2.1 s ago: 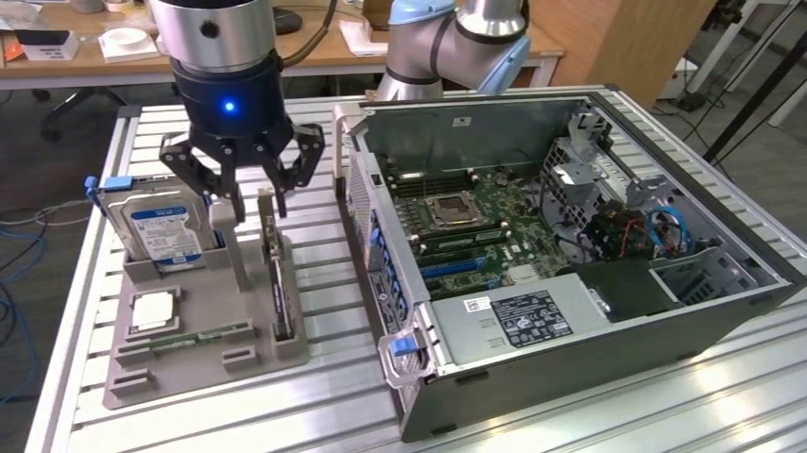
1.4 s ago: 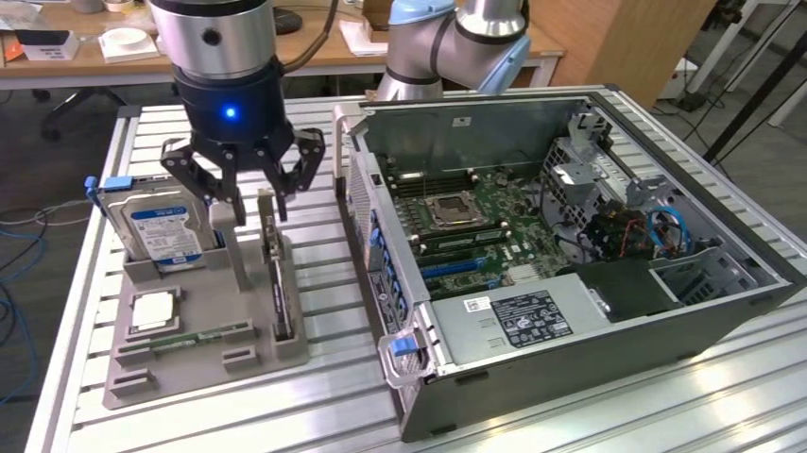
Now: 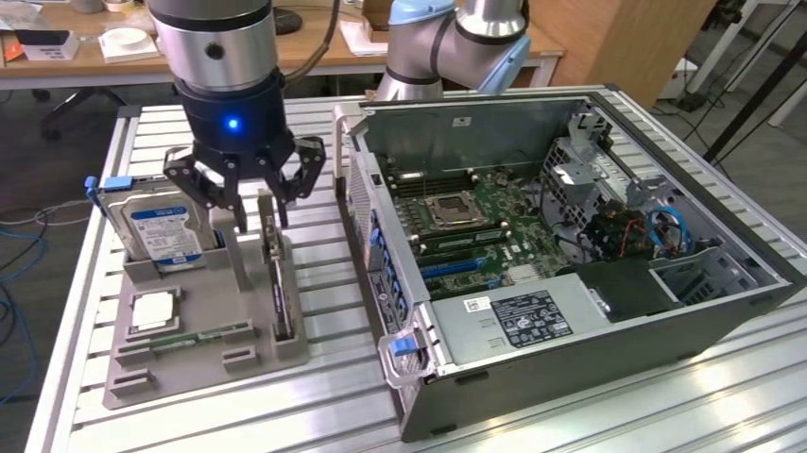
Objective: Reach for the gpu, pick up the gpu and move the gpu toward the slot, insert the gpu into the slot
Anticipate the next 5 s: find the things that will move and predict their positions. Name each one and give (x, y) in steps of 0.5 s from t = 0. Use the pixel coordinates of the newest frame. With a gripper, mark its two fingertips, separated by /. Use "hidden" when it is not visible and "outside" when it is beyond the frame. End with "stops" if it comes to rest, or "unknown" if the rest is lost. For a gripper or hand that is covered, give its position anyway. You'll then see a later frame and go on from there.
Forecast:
gripper: (283, 224)/(246, 229) (283, 227)/(246, 232) (284, 231)/(247, 235) (284, 234)/(248, 238) (285, 237)/(249, 242) (285, 240)/(249, 245) (286, 244)/(250, 249) (286, 247)/(251, 252) (287, 250)/(252, 255) (287, 253)/(252, 259) (288, 257)/(253, 262)

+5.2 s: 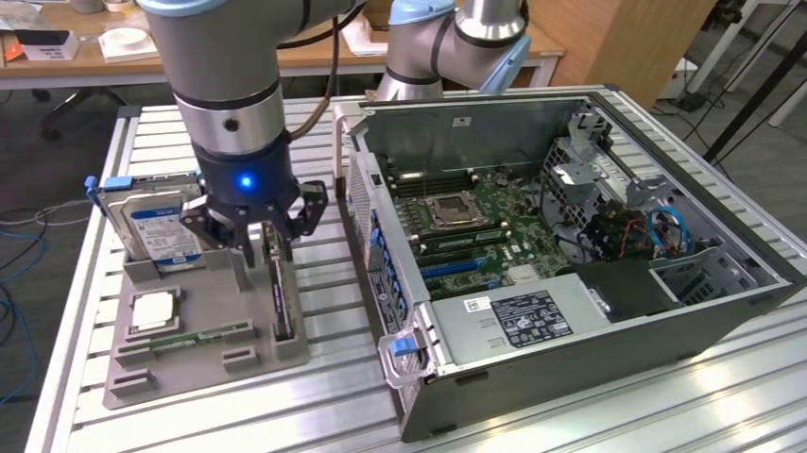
gripper: (288, 258)/(253, 264) (291, 260)/(257, 266) (293, 263)/(259, 269) (294, 267)/(260, 273) (294, 271)/(260, 276) (294, 274)/(260, 279) (294, 276)/(261, 282) (294, 279)/(261, 285) stops

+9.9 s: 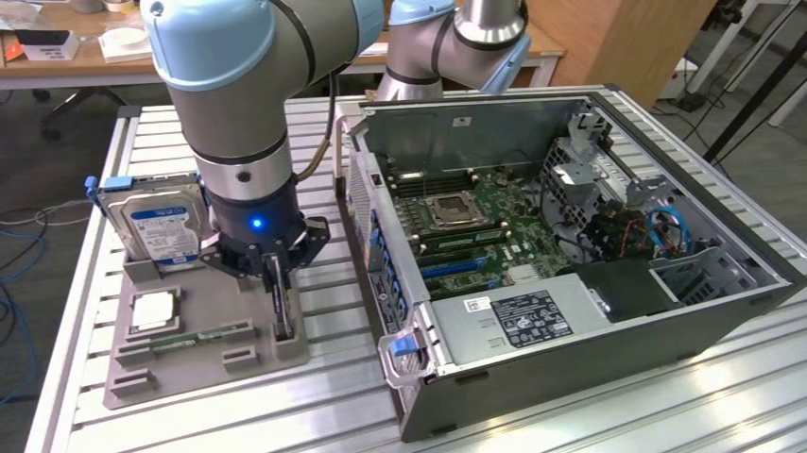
graphics card: (279, 284) (278, 282) (278, 279) (277, 276) (276, 272) stops
gripper: (285, 286)/(272, 288) (285, 283)/(271, 285) (284, 279)/(270, 281) (284, 275)/(269, 278) (283, 270)/(268, 273) (282, 266)/(267, 268) stops

